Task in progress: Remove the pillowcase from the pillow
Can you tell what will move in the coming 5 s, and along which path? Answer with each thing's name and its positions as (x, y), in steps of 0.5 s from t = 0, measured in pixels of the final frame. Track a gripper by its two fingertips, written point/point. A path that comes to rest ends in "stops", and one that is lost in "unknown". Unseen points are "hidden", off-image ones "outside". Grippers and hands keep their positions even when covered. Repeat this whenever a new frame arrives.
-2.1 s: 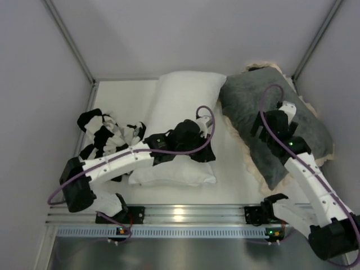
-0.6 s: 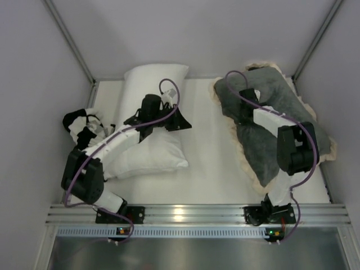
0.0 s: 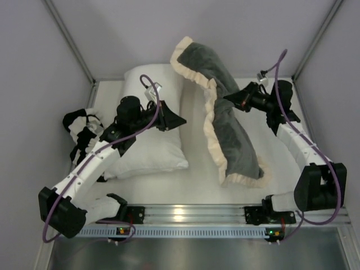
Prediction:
grey and white ruffled pillowcase: (224, 117) (252, 117) (232, 138) (232, 138) (232, 138) (232, 138) (232, 138) (235, 138) (237, 143) (236, 151) (236, 151)
robot's left gripper: (185, 121)/(185, 121) (187, 126)/(188, 126) (200, 139)/(202, 139) (204, 144)/(209, 145) (205, 162)/(207, 163) (204, 176)/(204, 176) (203, 172)/(203, 172) (206, 153)/(206, 153) (194, 157)/(194, 157) (191, 156)/(191, 156) (197, 169)/(204, 172)
robot's right gripper: (224, 99)/(224, 99) (258, 115)/(262, 124) (277, 107)/(289, 118) (231, 131)/(244, 135) (222, 151)/(233, 151) (224, 149)/(238, 150) (225, 153)/(238, 154) (209, 175)/(219, 174) (194, 189)/(201, 186) (193, 184)/(202, 178) (213, 168)/(226, 165)

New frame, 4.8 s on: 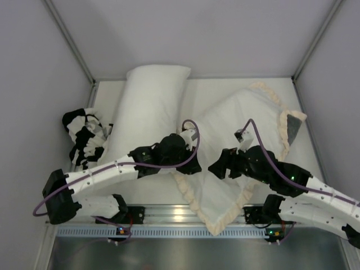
robot's left gripper: (197, 168)/(200, 169) (201, 166)/(214, 172) (209, 167)/(213, 169) (195, 176)/(195, 176) (193, 180)/(193, 180) (190, 183)/(190, 183) (188, 185)/(188, 185) (188, 184)/(188, 184) (191, 185)/(191, 185) (194, 191)/(194, 191) (196, 193)/(196, 193)
robot's right gripper: (209, 168)/(221, 164) (218, 168)/(231, 165) (221, 169)/(234, 166) (221, 170)/(230, 169) (205, 176)/(218, 172) (200, 176)/(217, 169) (196, 181)/(210, 173) (203, 172)/(204, 172) (209, 150)/(210, 150) (203, 148)/(209, 147) (201, 187)/(217, 178)

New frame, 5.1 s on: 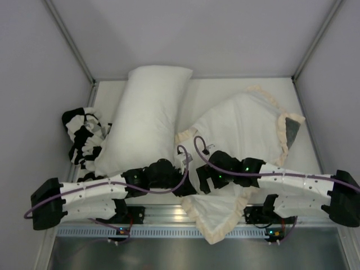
grey and white ruffled pillowcase: (235, 155) (235, 155) (235, 157) (236, 155) (238, 148) (239, 147) (239, 146) (239, 148) (239, 145) (239, 141) (240, 141)
white pillow with yellow band: hidden hidden (234, 152) (235, 148) (237, 141) (237, 140) (238, 140) (240, 141) (242, 143) (247, 142) (252, 141)
robot's left gripper: (196, 192)/(196, 192) (194, 193)/(194, 193) (190, 195)/(190, 195) (190, 193)/(190, 193) (195, 187)/(195, 187) (212, 189)/(212, 189) (207, 191)/(207, 191) (208, 181)/(208, 181) (185, 154)/(185, 154) (183, 132)/(183, 132) (182, 110)/(182, 110)
robot's right gripper: (201, 188)/(218, 179) (199, 192)/(217, 182) (206, 186)/(208, 185) (210, 175)/(211, 175) (217, 162)/(218, 162) (212, 163)/(213, 163) (212, 157)/(213, 157) (223, 156)/(223, 156) (243, 163)/(244, 163) (246, 165)/(246, 165) (248, 164)/(249, 164)

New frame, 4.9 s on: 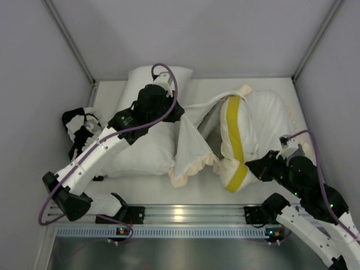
plain white pillow: (145, 123) (145, 123) (145, 123) (145, 123) (145, 123) (145, 123) (145, 123) (145, 122) (143, 122) (138, 121) (133, 120)
black and white checkered cloth: (87, 141) (87, 141) (87, 141) (87, 141) (87, 141) (87, 141) (87, 141) (86, 141) (86, 141) (82, 139) (79, 136)
grey and white ruffled pillowcase: (239, 136) (243, 154) (243, 155) (241, 154) (241, 154) (241, 154) (241, 154) (241, 155) (240, 158) (235, 161) (230, 165)
white pillow with yellow band: (254, 138) (247, 152) (240, 152) (237, 152) (236, 152) (236, 152) (236, 152) (235, 152) (230, 152) (220, 155) (210, 158)
robot's left gripper: (182, 110)/(182, 110) (188, 150)/(192, 151) (175, 160)/(184, 167) (184, 174)/(196, 181) (193, 192)/(208, 202) (194, 192)/(212, 198) (205, 194)/(220, 197) (212, 191)/(212, 191) (200, 179)/(200, 179) (193, 179)/(193, 179) (172, 173)/(172, 173)
robot's right gripper: (247, 163)/(248, 163) (248, 169)/(249, 169) (228, 169)/(229, 169) (199, 153)/(216, 152) (224, 146)/(242, 146) (232, 150)/(251, 150) (233, 153)/(251, 154) (230, 158)/(249, 159) (227, 165)/(242, 166) (230, 169)/(230, 169) (232, 166)/(232, 166)

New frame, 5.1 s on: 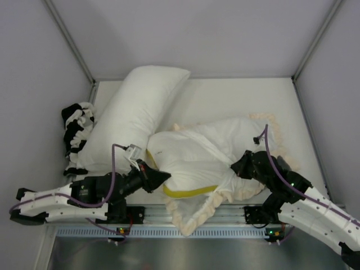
grey and white ruffled pillowcase: (229, 165) (221, 170) (219, 172) (227, 172) (228, 171) (229, 170) (230, 171) (233, 176) (234, 178) (233, 178) (236, 176)
white pillow with yellow band: (208, 158) (192, 161) (190, 161) (209, 166) (212, 168) (213, 168) (212, 169) (207, 172) (204, 173) (204, 173) (201, 170)
robot's left gripper: (169, 173)/(169, 173) (140, 168)/(140, 168) (138, 168)/(138, 168) (174, 184)/(174, 184) (177, 200)/(177, 200) (177, 202)/(177, 202) (177, 201)/(177, 201) (168, 196)/(168, 196) (163, 195)/(163, 195) stops
robot's right gripper: (232, 165)/(232, 165) (232, 165)/(233, 165) (227, 164)/(240, 165) (222, 161)/(236, 160) (205, 149)/(221, 146) (194, 140)/(208, 136) (209, 138)/(214, 137) (234, 136)/(234, 136) (209, 133)/(228, 132) (196, 144)/(213, 138) (210, 141)/(211, 140)

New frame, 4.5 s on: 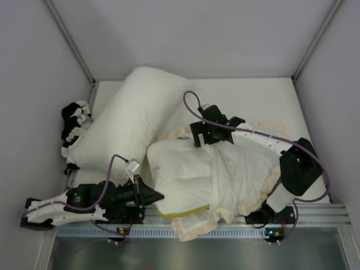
grey and white ruffled pillowcase: (233, 178) (236, 176) (239, 175) (242, 175) (236, 177) (225, 181) (213, 184) (205, 187) (215, 184) stops
white pillow with yellow band: (204, 173) (201, 170) (198, 167) (192, 164) (179, 160) (162, 161) (151, 166) (151, 175) (174, 172) (175, 171) (170, 170)
robot's left gripper: (163, 196)/(163, 196) (163, 195)/(163, 195) (157, 192)/(157, 192) (144, 186)/(144, 186) (122, 184)/(122, 184) (98, 188)/(98, 188) (86, 190)/(86, 190) (93, 187)/(93, 187) (123, 182)/(123, 182) (124, 181)/(124, 181) (120, 181)/(120, 181)
robot's right gripper: (196, 144)/(213, 138) (210, 141)/(211, 140) (233, 135)/(233, 135) (254, 137)/(254, 137) (255, 138)/(255, 138) (249, 142)/(249, 142) (246, 144)/(246, 144) (234, 141)/(250, 146) (195, 170)/(209, 162) (184, 213)/(200, 200) (176, 202)/(182, 199)

